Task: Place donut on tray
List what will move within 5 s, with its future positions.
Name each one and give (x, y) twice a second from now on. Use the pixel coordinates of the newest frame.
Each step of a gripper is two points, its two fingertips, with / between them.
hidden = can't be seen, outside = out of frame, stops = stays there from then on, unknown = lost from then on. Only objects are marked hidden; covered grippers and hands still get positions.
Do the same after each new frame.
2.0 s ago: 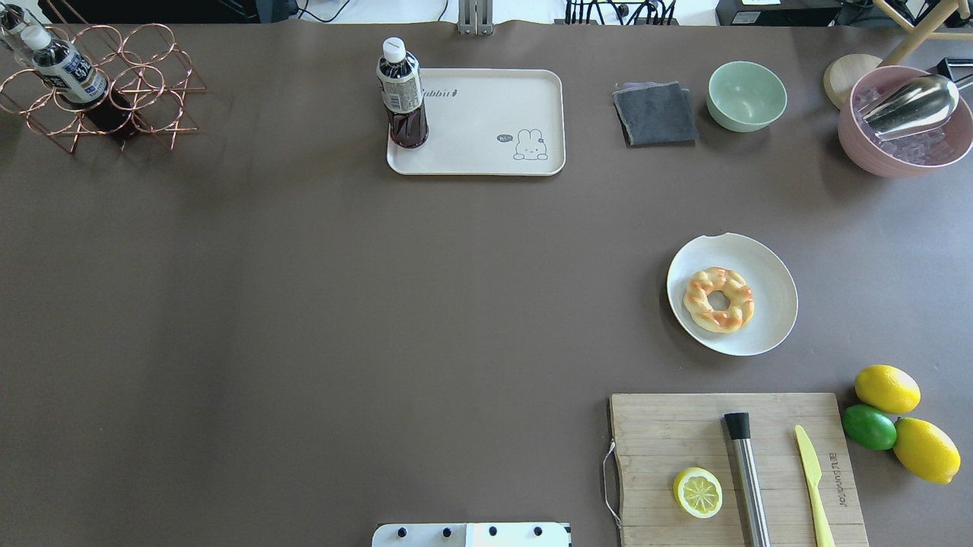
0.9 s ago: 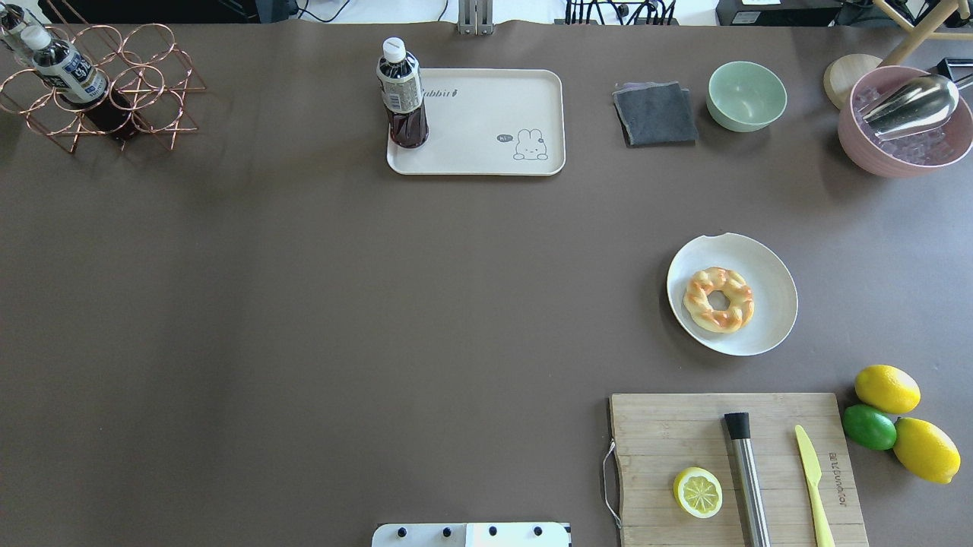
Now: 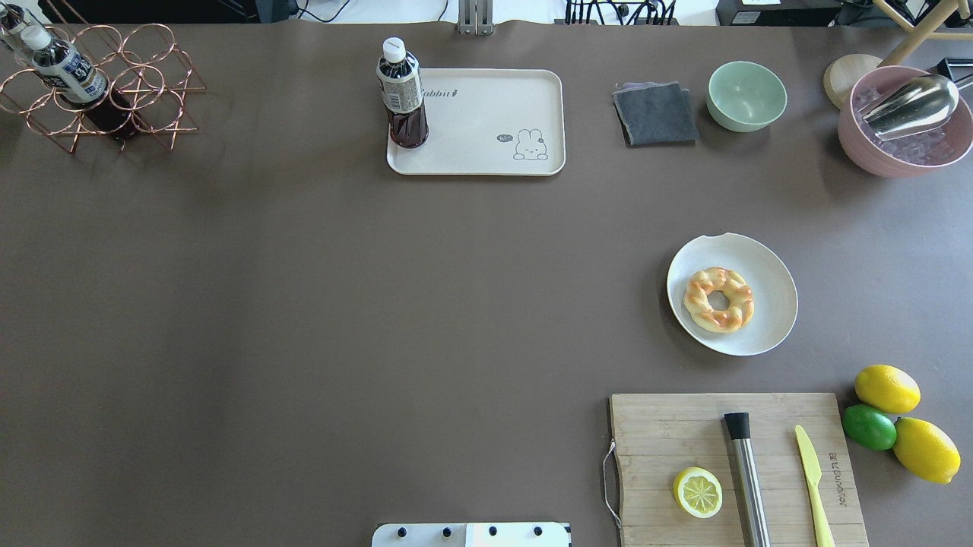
black robot gripper: outside outside outside outside outside outside (881, 233)/(884, 242) (808, 262)/(811, 271) (771, 283)/(774, 292) (764, 290)/(768, 300) (776, 291)/(778, 300)

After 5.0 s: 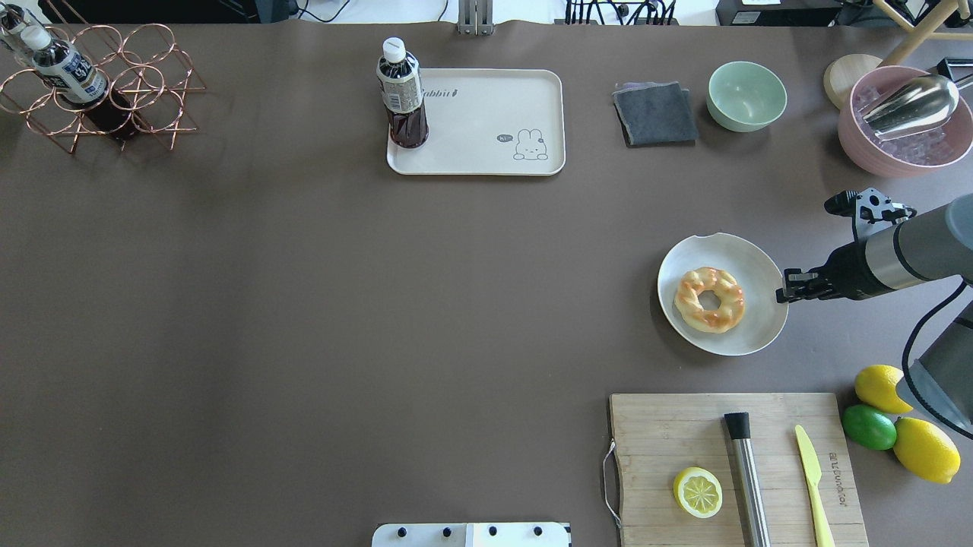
glazed twisted donut: (710, 299) (703, 276) (695, 223) (623, 148) (550, 115) (531, 115) (512, 115) (499, 115) stops
white round plate: (724, 295) (717, 272) (710, 219) (637, 145) (559, 113) (540, 113) (521, 114) (508, 114) stops
black robot gripper: (777, 292)/(778, 301) (775, 269)/(777, 278) (770, 225)/(772, 234) (693, 164)/(693, 171) (612, 133)/(614, 139) (587, 129)/(589, 136) (561, 126)/(565, 133) (539, 117)/(552, 135) (545, 101)/(581, 145) (621, 100)/(664, 141) (690, 99)/(740, 137)

